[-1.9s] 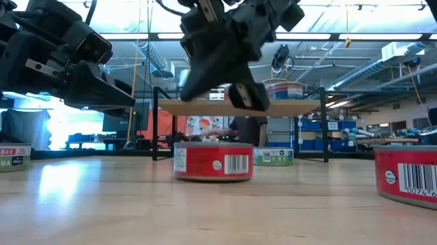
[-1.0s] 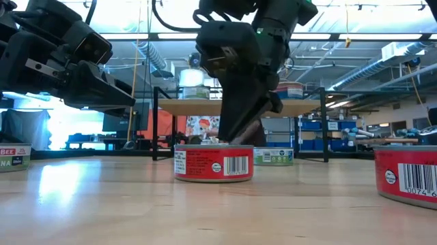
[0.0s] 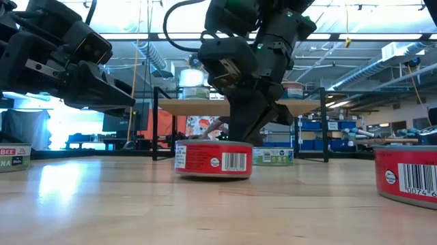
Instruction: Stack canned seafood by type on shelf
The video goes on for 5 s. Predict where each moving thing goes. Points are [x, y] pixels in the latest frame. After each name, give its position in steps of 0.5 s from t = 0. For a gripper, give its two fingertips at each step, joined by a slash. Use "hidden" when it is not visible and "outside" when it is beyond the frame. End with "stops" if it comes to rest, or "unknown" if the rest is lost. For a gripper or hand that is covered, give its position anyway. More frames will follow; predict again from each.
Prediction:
red seafood can: [214, 159] [215, 153] [223, 148] [232, 142] [235, 140] [236, 140] [237, 140] [238, 140] [236, 140] [231, 140] [220, 146]
robot's right gripper: [234, 153]/[235, 153] [236, 154]/[236, 154] [246, 160]/[247, 161] [259, 162]/[262, 163] [283, 124]/[289, 123] [248, 86]/[263, 94] [221, 83]/[253, 98] [227, 106]/[258, 117] [235, 118]/[256, 122] [241, 120]/[247, 119] [230, 92]/[235, 91]

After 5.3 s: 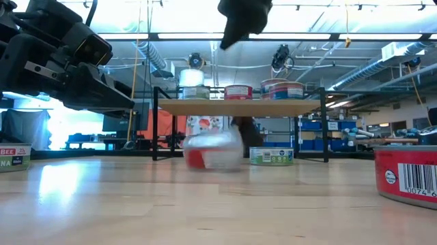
red seafood can: [213, 150] [195, 151] [210, 155] [212, 159] [212, 159] [213, 160] [213, 161] [203, 163] [202, 163] [196, 150] [190, 137]
robot's left gripper: [130, 105]/[130, 104] [130, 105]/[130, 105] [139, 110]/[139, 110] [145, 115]/[144, 115] [145, 115]/[144, 115] [145, 116]/[144, 116] [147, 111]/[146, 111] [175, 135]/[175, 135] [185, 144]/[185, 144] [184, 147]/[184, 147] [181, 153]/[181, 153]
robot's right gripper: [224, 50]/[226, 46] [219, 75]/[221, 76] [213, 137]/[213, 137] [216, 136]/[217, 136] [218, 134]/[221, 133] [233, 153]/[234, 150] [206, 137]/[207, 138] [224, 137]/[224, 137] [229, 164]/[229, 164] [205, 134]/[205, 135] [201, 112]/[201, 112]

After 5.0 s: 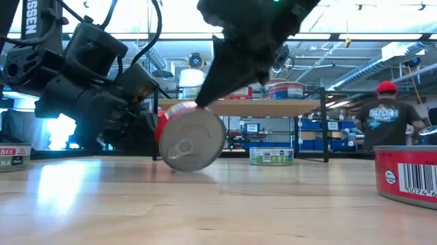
red seafood can: [190, 137] [171, 136] [150, 135] [126, 135] [103, 135] [96, 135] [101, 135] [117, 124] [181, 68] [220, 67] [234, 90]
robot's left gripper: [181, 153]/[181, 153] [180, 152]/[180, 152] [160, 135]/[160, 135] [123, 131]/[122, 131] [115, 128]/[114, 128] [118, 136]/[117, 136] [119, 144]/[118, 143] [120, 144]/[119, 144] [124, 145]/[124, 145] stops
robot's right gripper: [201, 112]/[201, 112] [211, 118]/[213, 118] [205, 102]/[205, 102] [181, 113]/[182, 113] [159, 68]/[172, 82] [115, 63]/[149, 86] [81, 105]/[127, 114] [104, 117]/[127, 120] [189, 48]/[197, 44] [220, 66]/[220, 56] [230, 92]/[230, 81]

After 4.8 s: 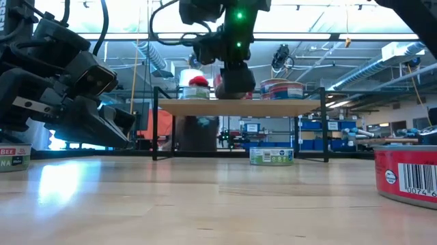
robot's left gripper: [124, 145]/[123, 145] [124, 145]/[123, 145] [123, 146]/[123, 145] [123, 146]/[123, 146] [122, 146]/[121, 146] [122, 146]/[121, 146] [122, 147]/[121, 147] [122, 146]/[121, 146] [122, 146]/[121, 146] [126, 139]/[125, 139] [133, 139]/[132, 139]
robot's right gripper: [230, 86]/[228, 77] [232, 100]/[233, 84] [238, 94]/[241, 81] [243, 94]/[248, 83] [225, 84]/[229, 81] [227, 91]/[227, 91] [231, 93]/[232, 93] [227, 60]/[227, 60] [229, 89]/[229, 89] [254, 124]/[254, 124] [264, 152]/[266, 149]

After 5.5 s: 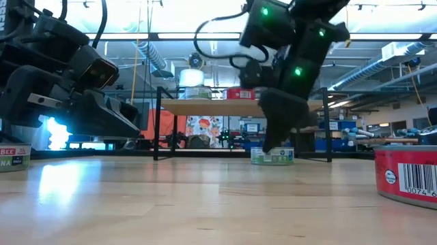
green tuna can: [272, 157] [272, 157] [271, 157] [268, 157] [260, 157] [259, 157] [199, 159] [199, 159] [199, 159] [198, 157] [192, 148]
robot's left gripper: [135, 134]/[134, 134] [136, 137]/[136, 137] [142, 133]/[141, 133] [145, 129]/[145, 129] [145, 129]/[145, 129] [154, 120]/[154, 120] [162, 121]/[162, 121] [178, 129]/[178, 130] [194, 144]/[194, 144] [192, 148]/[192, 148] [191, 149]/[191, 149]
robot's right gripper: [266, 152]/[266, 152] [264, 140]/[265, 136] [271, 155]/[271, 151] [269, 152]/[269, 152] [266, 136]/[266, 136] [275, 148]/[275, 148] [249, 146]/[250, 146] [227, 127]/[228, 127] [232, 147]/[232, 147] [212, 153]/[213, 153] [201, 134]/[202, 134]

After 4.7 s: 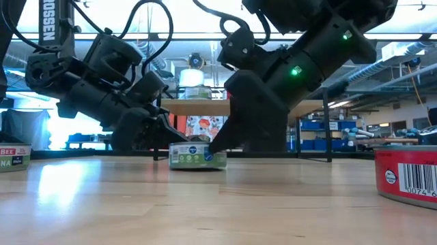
green tuna can: [198, 156] [188, 142] [186, 138] [183, 140] [180, 140] [181, 140] [177, 140] [176, 140] [183, 141] [188, 142] [189, 142]
robot's left gripper: [192, 148]/[192, 148] [190, 151]/[190, 152] [189, 151]/[189, 151] [187, 155]/[187, 155] [173, 149]/[173, 149] [161, 141]/[161, 141] [153, 133]/[148, 129] [149, 134]/[136, 119] [151, 130]/[137, 115] [156, 128]/[148, 117] [161, 123]/[158, 107]
robot's right gripper: [212, 149]/[212, 149] [193, 124]/[194, 124] [194, 111]/[195, 111] [193, 111]/[194, 112] [197, 116]/[198, 116] [198, 117]/[199, 117] [198, 119]/[199, 119] [208, 127]/[209, 127] [203, 127]/[203, 127] [200, 126]/[201, 126] [203, 132]/[203, 132]

